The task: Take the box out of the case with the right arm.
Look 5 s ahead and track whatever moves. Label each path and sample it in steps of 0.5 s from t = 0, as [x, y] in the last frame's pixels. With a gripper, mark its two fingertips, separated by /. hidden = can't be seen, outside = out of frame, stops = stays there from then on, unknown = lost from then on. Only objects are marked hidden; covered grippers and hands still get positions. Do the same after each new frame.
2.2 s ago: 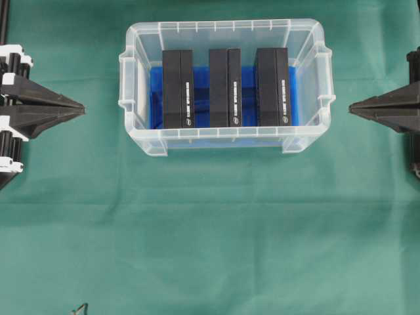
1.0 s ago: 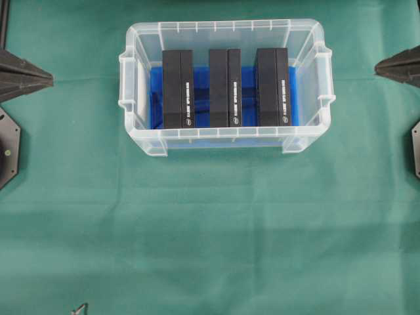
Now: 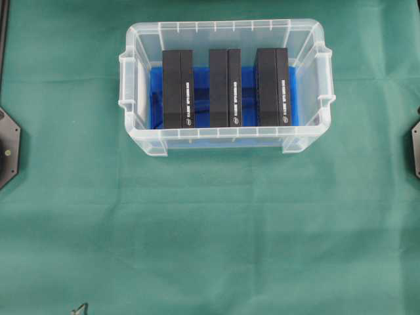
robot's right gripper: outside outside outside outside outside [402, 55]/outside [402, 55]/outside [363, 49]/[415, 49] [262, 53]/[312, 51] [205, 56]/[255, 55] [201, 56]/[251, 55]

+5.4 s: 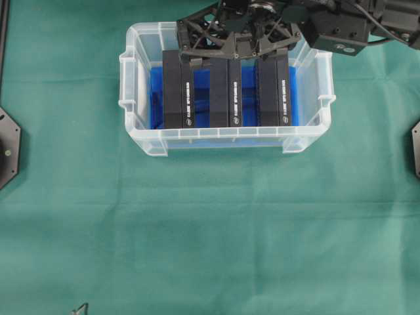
black box: [225, 92] [225, 92] [225, 92] [225, 92] [225, 92] [225, 92] [225, 92] [225, 92] [226, 89] [229, 77] [232, 65]
robot's right gripper: [201, 56]/[251, 55] [201, 57]/[251, 56] [201, 57]/[251, 56] [201, 57]/[251, 56] [200, 62]/[249, 61] [200, 81]/[246, 79] [203, 99]/[245, 96] [203, 100]/[245, 99] [209, 100]/[240, 100] [209, 97]/[240, 98] [207, 77]/[241, 77]

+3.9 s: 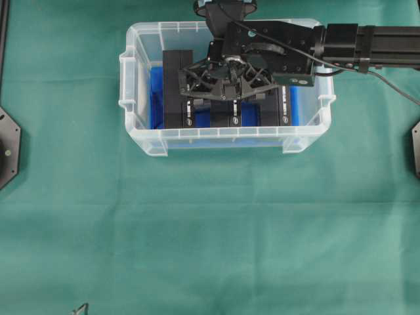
black box: [226, 92] [229, 80] [231, 67] [235, 55] [239, 42] [241, 37] [241, 37] [241, 36] [241, 36] [241, 53] [241, 106]
robot's right gripper: [209, 100]/[240, 100] [209, 99]/[240, 100] [207, 82]/[241, 82] [212, 48]/[250, 49] [215, 29]/[258, 31] [217, 29]/[260, 31] [217, 29]/[260, 30] [217, 29]/[260, 30] [217, 28]/[260, 29] [214, 40]/[257, 42] [214, 99]/[258, 100]

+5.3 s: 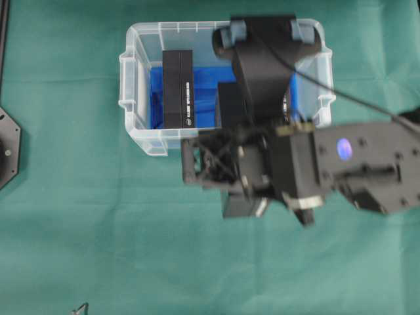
black box: [243, 150] [245, 171] [245, 188] hidden hidden hidden [234, 214] [234, 218] stops
robot's right gripper: [221, 149]/[266, 150] [228, 187]/[274, 187] [224, 187]/[269, 188] [220, 194]/[260, 195] [216, 210]/[251, 211] [221, 209]/[253, 211] [213, 209]/[257, 212] [213, 204]/[259, 207] [214, 190]/[267, 193] [215, 187]/[268, 190] [273, 181]/[327, 183]

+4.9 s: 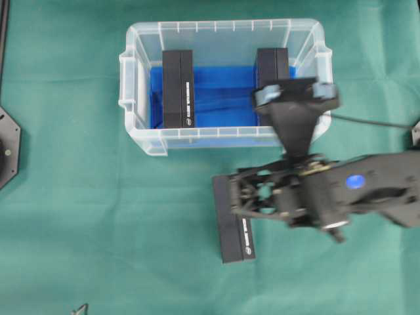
robot's right gripper: [254, 185]/[308, 186] [336, 172]/[391, 174] [360, 160]/[413, 160] [359, 90]/[411, 88] [356, 67]/[408, 66] [356, 67]/[407, 66] [336, 68]/[387, 68] [249, 66]/[299, 65] [159, 72]/[209, 69] [147, 76]/[197, 73] [147, 76]/[198, 72]

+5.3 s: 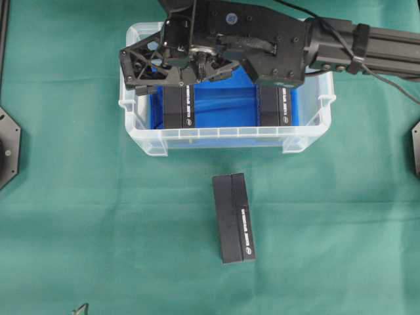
robot's right gripper: [146, 76]/[198, 72] [146, 75]/[198, 72] [146, 76]/[198, 73] [146, 75]/[198, 72] [146, 76]/[198, 73] [150, 78]/[200, 75] [153, 87]/[198, 86] [154, 87]/[199, 87] [155, 89]/[199, 89] [168, 93]/[199, 93] [165, 91]/[197, 91]

